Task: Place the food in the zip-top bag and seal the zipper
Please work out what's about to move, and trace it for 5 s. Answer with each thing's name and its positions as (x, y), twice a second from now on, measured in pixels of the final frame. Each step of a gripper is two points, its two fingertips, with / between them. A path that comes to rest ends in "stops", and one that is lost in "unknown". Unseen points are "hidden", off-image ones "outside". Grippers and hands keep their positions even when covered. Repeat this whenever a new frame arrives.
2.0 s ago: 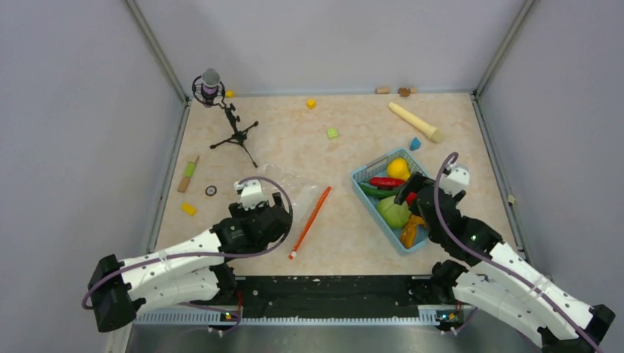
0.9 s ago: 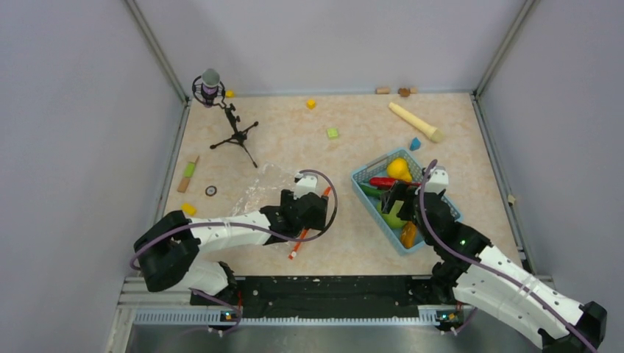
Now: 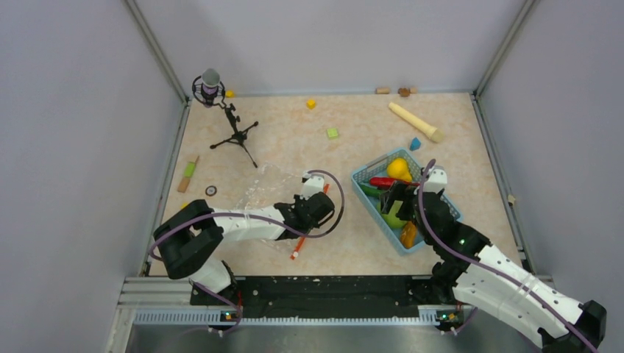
clear zip-top bag with orange zipper: (280, 208) (280, 202) (274, 197) (276, 200) (285, 202) (294, 203) (293, 203) stops
robot's left gripper: (310, 213)/(310, 213) (305, 195)/(305, 195) (294, 183)/(294, 183) (293, 188)/(293, 188) (271, 183)/(271, 183) (268, 185)/(268, 185) (279, 187)/(279, 187) (281, 187)/(281, 187) stops
robot's right gripper: (382, 193)/(409, 197) (365, 195)/(389, 193) (320, 196)/(339, 183) (300, 177)/(322, 168) (329, 178)/(329, 178) (334, 181)/(338, 179) (334, 191)/(356, 180) (377, 189)/(405, 192) (387, 198)/(415, 204) (387, 200)/(407, 206) (398, 202)/(399, 202)

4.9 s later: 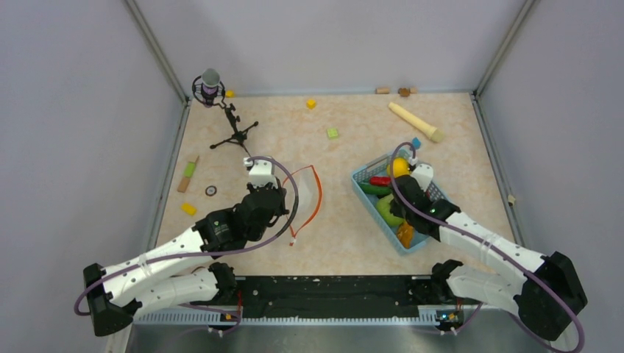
clear zip-top bag with orange zipper: (290, 206) (290, 207) (291, 207) (295, 208) (299, 208) (299, 203) (301, 195) (297, 205) stops
green cabbage: (392, 210) (382, 189) (335, 204) (320, 203) (315, 197) (306, 185) (300, 181) (292, 205) stops
robot's left gripper: (284, 189)/(284, 189) (288, 190)/(288, 190) (289, 192)/(289, 192) (291, 193)/(291, 193) (300, 197)/(300, 197) (309, 201)/(309, 201) (309, 203)/(309, 203) (295, 194)/(295, 194) stops
robot's right gripper: (397, 203)/(398, 203) (400, 183)/(401, 183) (337, 194)/(338, 194) (312, 196)/(312, 196) (318, 186)/(318, 186) (308, 178)/(309, 178) (306, 174)/(311, 174) (292, 187)/(308, 184) (313, 188)/(336, 179) (384, 176)/(412, 184) (408, 183)/(434, 195)

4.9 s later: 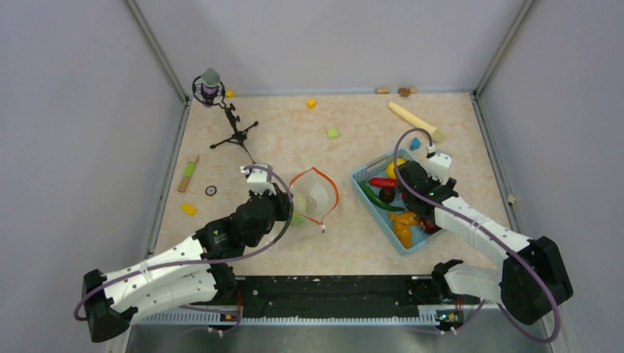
red tomato: (414, 196) (414, 197) (413, 198) (393, 184) (367, 183) (342, 187) (316, 191) (307, 187) (312, 191) stops
robot's left gripper: (291, 194)/(291, 194) (291, 194)/(291, 194) (292, 195)/(292, 195) (295, 196)/(295, 196) (297, 197)/(297, 197) (305, 200)/(305, 200) (306, 202)/(306, 202) (289, 195)/(289, 195) stops
robot's right gripper: (410, 183)/(436, 195) (405, 184)/(430, 195) (405, 187)/(425, 197) (389, 175)/(407, 180) (327, 200)/(339, 192) (298, 195)/(317, 189) (303, 181)/(327, 182) (290, 187)/(314, 177) (304, 183)/(328, 171) (373, 162)/(401, 167) (387, 171)/(413, 175)

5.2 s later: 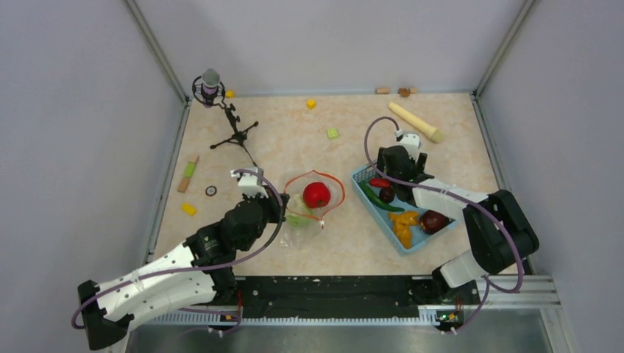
yellow pear: hidden hidden hidden (385, 165) (349, 177) (316, 201) (311, 204) stops
robot's right gripper: (385, 167)/(411, 171) (389, 167)/(407, 170) (394, 164)/(413, 168) (379, 163)/(395, 163) (346, 179)/(354, 172) (313, 205)/(318, 195) (307, 207)/(318, 201) (311, 202)/(326, 192) (334, 184)/(357, 177) (340, 199)/(352, 196) (332, 183)/(332, 183)

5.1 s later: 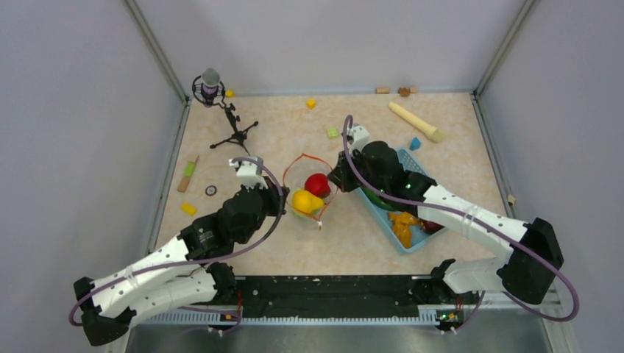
clear zip-top bag with orange zipper: (309, 193) (304, 181) (295, 190) (287, 198) stops
green cabbage: (303, 205) (311, 191) hidden hidden hidden hidden hidden hidden hidden hidden hidden
red tomato: (317, 186) (302, 169) (284, 178) (267, 187) hidden hidden hidden hidden hidden hidden hidden
yellow pear: (306, 202) (310, 203) (293, 214) (278, 225) stops
robot's left gripper: (288, 188)/(288, 188) (292, 174)/(292, 174) (271, 176)/(271, 176) (273, 185)/(273, 185) (280, 187)/(280, 187) stops
robot's right gripper: (328, 176)/(328, 176) (318, 165)/(318, 165) (328, 172)/(328, 172) (312, 190)/(328, 181) (350, 177)/(377, 172) (376, 179)/(403, 184) (375, 191)/(400, 198) (379, 198)/(400, 204) (386, 198)/(392, 200) (392, 189)/(399, 192) (381, 198)/(397, 202)

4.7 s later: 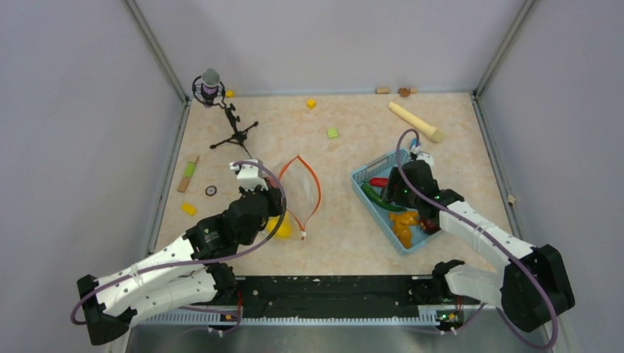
small dark plum: (388, 194) hidden (388, 187) hidden hidden hidden hidden hidden hidden hidden (384, 167)
red chili pepper: (392, 183) (396, 178) (397, 177) (397, 177) hidden hidden hidden (400, 166) (400, 166) (400, 166) hidden
green cucumber: (381, 198) (384, 196) (384, 196) (384, 196) (384, 185) stops
lumpy orange food piece: (405, 228) (405, 228) (405, 228) (405, 228) (398, 218) stops
robot's right gripper: (385, 192)/(402, 197) (383, 196)/(389, 198) (393, 188)/(393, 188) (384, 187)/(409, 194) (377, 180)/(400, 184) (381, 179)/(403, 182) (381, 172)/(403, 175) (383, 170)/(402, 173) (391, 170)/(407, 175) (391, 174)/(402, 177) (385, 157)/(395, 158)

